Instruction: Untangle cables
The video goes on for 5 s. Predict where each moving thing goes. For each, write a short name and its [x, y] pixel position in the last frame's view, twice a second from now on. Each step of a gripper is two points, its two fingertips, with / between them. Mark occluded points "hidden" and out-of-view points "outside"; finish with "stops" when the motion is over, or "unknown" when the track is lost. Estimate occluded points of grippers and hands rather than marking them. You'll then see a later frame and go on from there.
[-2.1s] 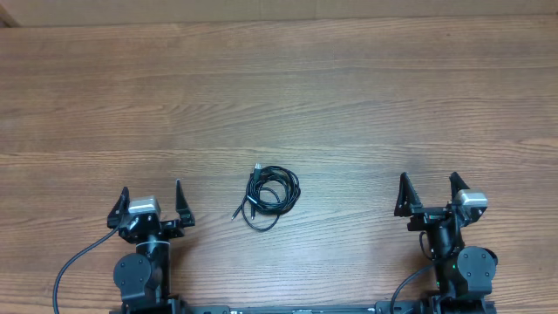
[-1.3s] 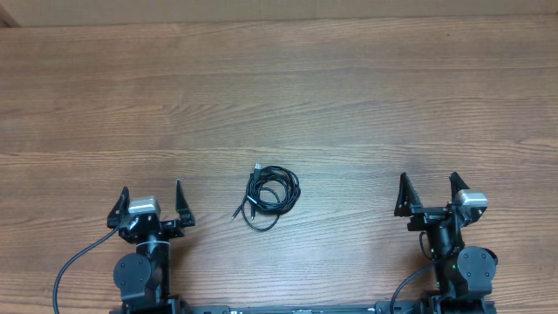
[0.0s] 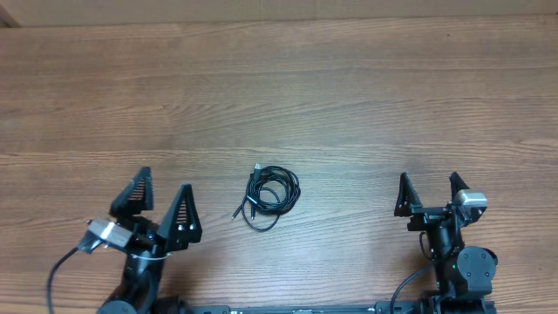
short black cable: [274, 189] [274, 189] [274, 189] [274, 189] [274, 189] [274, 189] [274, 188] [274, 188] [272, 187] [269, 184] [263, 178]
robot's left gripper: [148, 167]/[185, 181] [178, 170]/[211, 156] [200, 177]/[229, 162] [209, 179]/[242, 169] [210, 184]/[245, 175] [242, 198]/[256, 194] [250, 189]/[250, 189] [228, 175]/[251, 168] [230, 185]/[265, 174] [234, 185]/[264, 177] [249, 180]/[251, 179]
robot's right gripper: [406, 174]/[451, 174] [406, 174]/[451, 172] [376, 194]/[406, 172] [331, 151]/[357, 150] [292, 180]/[317, 178] [296, 172]/[326, 176] [292, 181]/[322, 185] [289, 183]/[318, 185] [279, 196]/[295, 196] [275, 187]/[275, 187] [275, 181]/[275, 181]

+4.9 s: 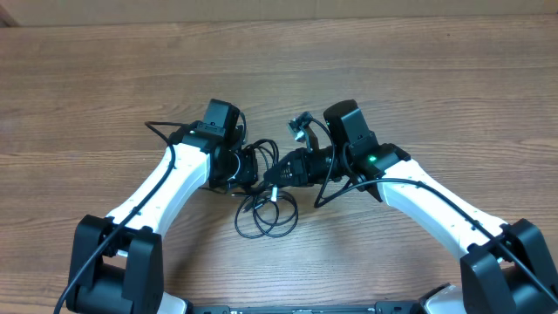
short black cable: [262, 178] [265, 178] [277, 190] [277, 190] [270, 188] [272, 182] [276, 181] [272, 181] [270, 184] [282, 200] [294, 212]
long looped black cable: [264, 196] [255, 205] [262, 208] [262, 208] [258, 206] [262, 207] [268, 208] [266, 209] [265, 211] [271, 218] [278, 222]
robot's left gripper: [247, 180]/[254, 178] [252, 160]/[254, 160] [222, 164]/[243, 158] [228, 175]/[253, 169] [243, 184]/[263, 180] [249, 181]/[265, 178] [263, 190]/[275, 187] [267, 177]/[267, 177] [242, 170]/[278, 158] [215, 177]/[254, 164] [229, 200]/[262, 186]
robot's right gripper: [269, 178]/[269, 178] [315, 169]/[316, 169] [312, 165]/[334, 173] [297, 179]/[312, 182] [279, 182]/[279, 182] [266, 182]/[266, 182] [278, 170]/[278, 170] [276, 173]/[276, 173] [271, 175]/[272, 177] [276, 161]/[285, 166] [276, 163]/[276, 163]

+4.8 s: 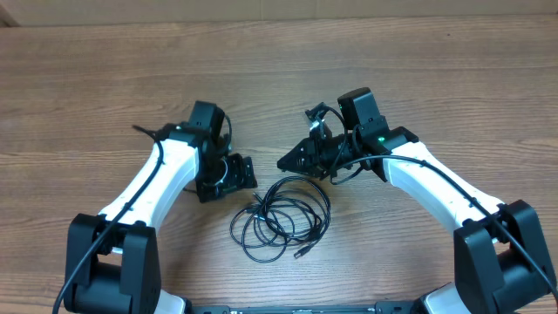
short black cable: [294, 212] [294, 212] [294, 212] [294, 212] [294, 212] [293, 212] [282, 188] [274, 157] [271, 160] [299, 117] [311, 95]
long looped black cable: [278, 222] [278, 222] [278, 222] [278, 222] [278, 222] [278, 224] [271, 218] [262, 200] [263, 200] [293, 186] [310, 178]
robot's left gripper: [225, 197]/[255, 186] [251, 189]/[257, 186] [237, 169]/[238, 169] [225, 159]/[249, 150] [258, 196]/[278, 194] [266, 208]/[267, 208] [278, 156]/[278, 156] [291, 115]/[291, 115] [285, 108]/[285, 108] [311, 22]/[311, 22] outside
robot's right gripper: [280, 165]/[280, 165] [270, 159]/[270, 159] [286, 155]/[286, 155] [301, 156]/[320, 165] [333, 156]/[365, 175] [340, 152]/[371, 173] stops

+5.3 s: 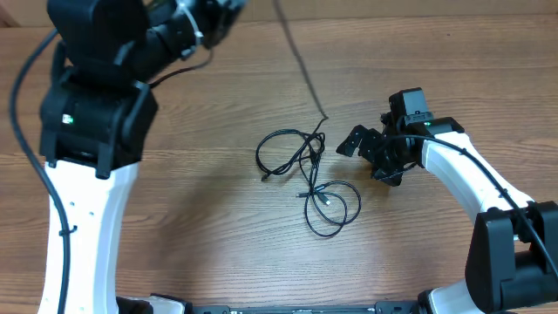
short black cable: [303, 100] [261, 129] [258, 134] [256, 137] [258, 135] [260, 131] [262, 128] [286, 112] [301, 87] [237, 109] [198, 154]
robot's left gripper: outside [197, 19]/[197, 18] [184, 37]/[184, 37] [181, 44]/[181, 44] [187, 48]/[187, 48] [197, 48]/[197, 48] [201, 50]/[201, 50] [193, 74]/[193, 73] [202, 79]/[202, 78] [126, 74]/[127, 72] [108, 111]/[133, 82]
robot's right gripper: [340, 151]/[371, 172] [340, 149]/[371, 170] [306, 177]/[323, 179] [295, 170]/[317, 152] [294, 143]/[325, 119] [297, 130]/[313, 117] [302, 122]/[302, 122] [324, 65]/[324, 65] [353, 41]/[353, 41] [256, 39]/[261, 38] [256, 76]/[285, 75]

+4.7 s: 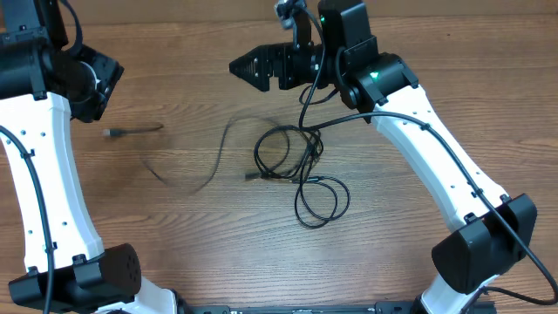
robot's left gripper: [107, 100]/[117, 78] [131, 110]/[167, 87] [169, 159]/[211, 150] [180, 177]/[213, 175] [197, 176]/[219, 177] [204, 181]/[220, 183] [211, 181]/[211, 181] [211, 104]/[211, 104] [195, 67]/[199, 66] [202, 166]/[221, 168] [214, 169]/[231, 174]
robot's right gripper: [234, 68]/[263, 61] [304, 63]/[333, 74] [395, 54]/[422, 79] [401, 54]/[428, 79] stops

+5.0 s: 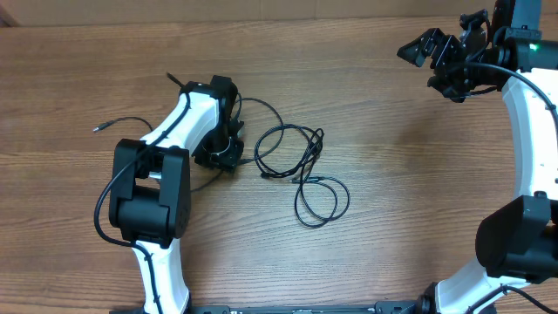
short black cable: [201, 145] [201, 145] [201, 145] [201, 145] [201, 145] [201, 145] [201, 145] [201, 145] [201, 145] [201, 144] [201, 132]
robot's left gripper: [214, 169]/[231, 174] [208, 147]/[229, 151] [201, 155]/[240, 159] [186, 154]/[227, 150] [187, 155]/[228, 152] [195, 173]/[229, 153] [205, 184]/[219, 150] [186, 167]/[221, 149] [197, 162]/[236, 162] [202, 166]/[223, 172] [216, 161]/[217, 161]

